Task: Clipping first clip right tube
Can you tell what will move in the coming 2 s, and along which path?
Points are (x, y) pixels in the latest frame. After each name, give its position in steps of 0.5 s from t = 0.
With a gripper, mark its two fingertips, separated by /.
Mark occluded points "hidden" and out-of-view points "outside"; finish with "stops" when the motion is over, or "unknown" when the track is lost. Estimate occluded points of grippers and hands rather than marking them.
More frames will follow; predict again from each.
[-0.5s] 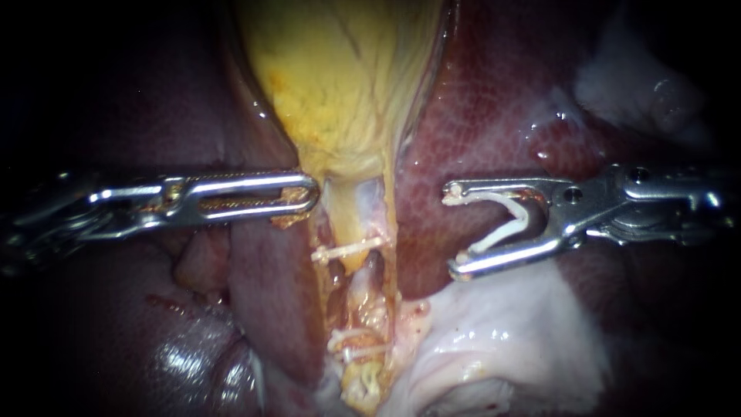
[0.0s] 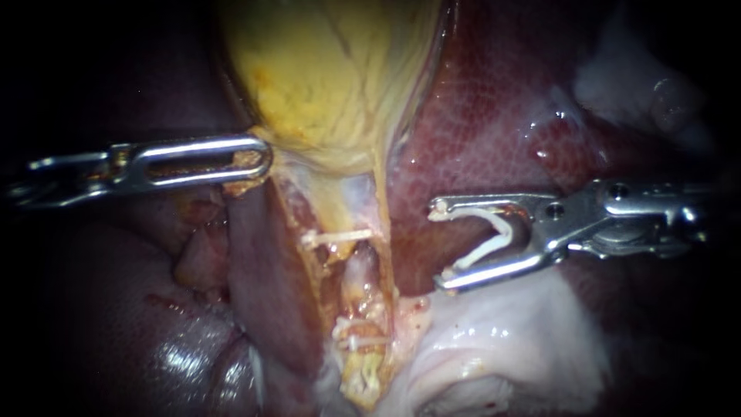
white surgical clip: (478, 239) (431, 264) (382, 294) (388, 315) (388, 319)
left gripper: (271, 154)/(266, 169) (235, 146)/(229, 159) stops
right gripper: (431, 207)/(438, 284) (393, 240)/(395, 302) (351, 270)/(345, 335) (358, 298)/(358, 354) (362, 317)/(360, 340)

